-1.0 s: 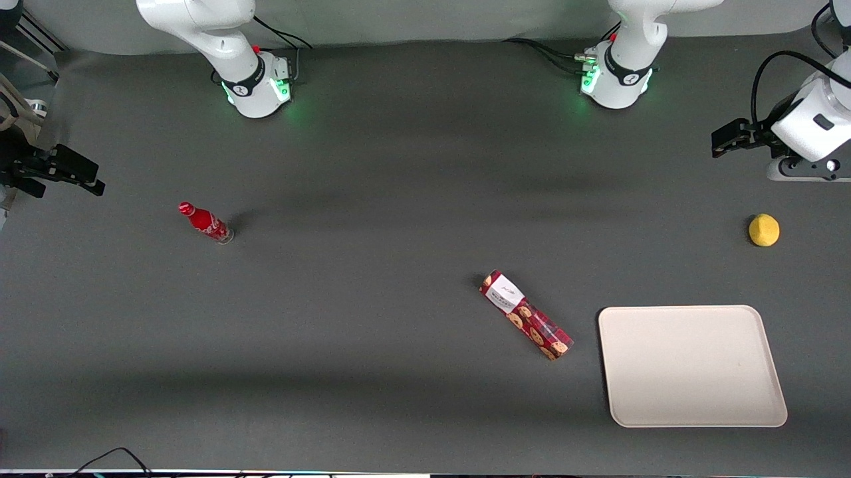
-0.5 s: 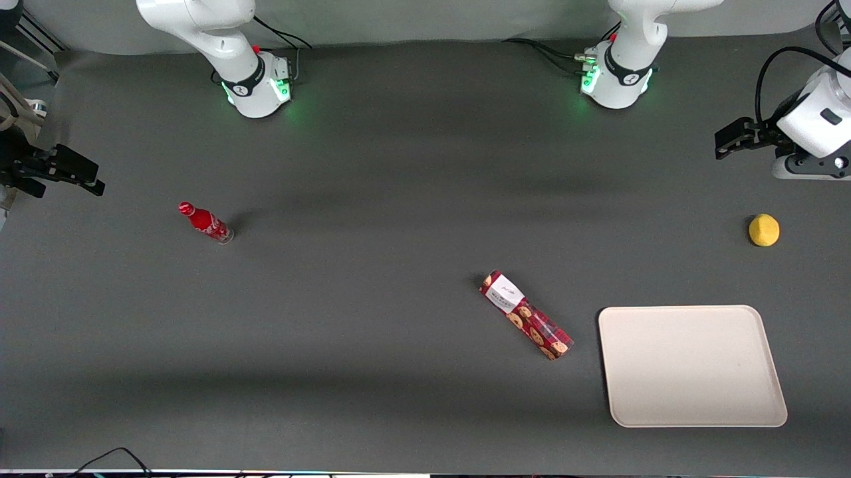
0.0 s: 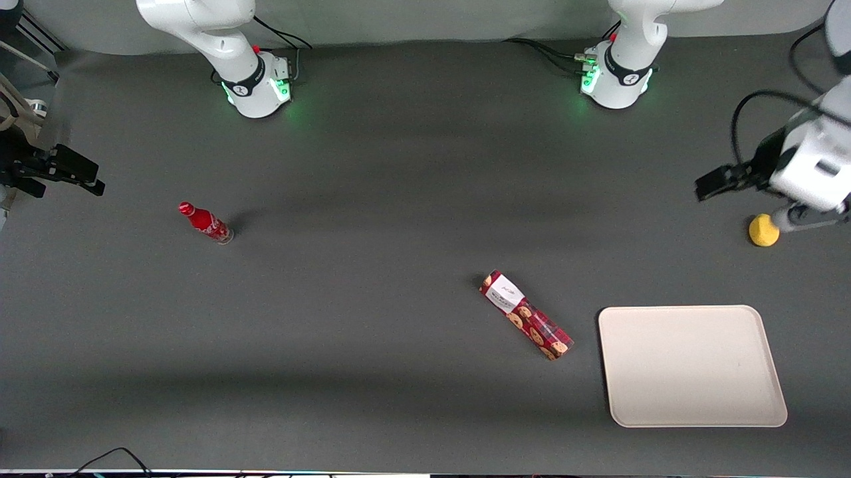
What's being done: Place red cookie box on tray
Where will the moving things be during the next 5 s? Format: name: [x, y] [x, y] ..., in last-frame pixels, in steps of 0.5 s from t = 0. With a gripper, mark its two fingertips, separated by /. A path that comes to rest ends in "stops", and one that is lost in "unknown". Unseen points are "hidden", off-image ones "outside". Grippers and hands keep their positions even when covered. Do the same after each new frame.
red cookie box: [527, 316] [527, 316] [527, 316] [527, 316] [528, 319] [558, 322] [672, 303] [800, 305] [783, 333] [773, 346] [771, 348]
gripper: [698, 198]/[751, 187] [590, 285]/[623, 256] [531, 328]/[552, 296] [517, 325]/[533, 305] [520, 320]/[527, 312] [557, 329]/[563, 321] [659, 306]/[669, 299] [785, 306]/[798, 305] [764, 341]/[776, 342] [752, 348]/[774, 348] [788, 327]/[839, 327]

